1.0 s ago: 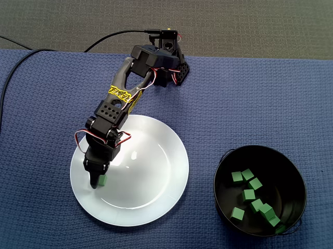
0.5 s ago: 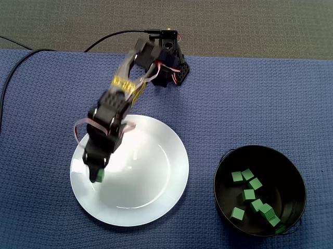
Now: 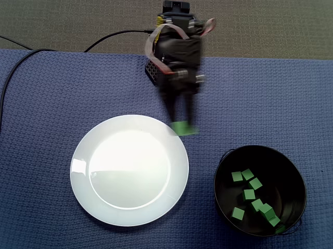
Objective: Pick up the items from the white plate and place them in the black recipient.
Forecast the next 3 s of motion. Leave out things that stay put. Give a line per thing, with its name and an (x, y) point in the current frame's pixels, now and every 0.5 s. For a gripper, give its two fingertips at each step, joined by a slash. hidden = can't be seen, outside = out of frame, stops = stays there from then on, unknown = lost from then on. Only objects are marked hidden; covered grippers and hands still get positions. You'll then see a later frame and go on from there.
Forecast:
green cube: (183, 128) (229, 168) (235, 179) (231, 182) stops
gripper: (177, 132)/(178, 132) (227, 183)/(229, 184) (233, 177)/(238, 177) (170, 132)/(175, 132) (149, 128)/(150, 129) (165, 130)/(165, 130) (165, 115)/(165, 115)

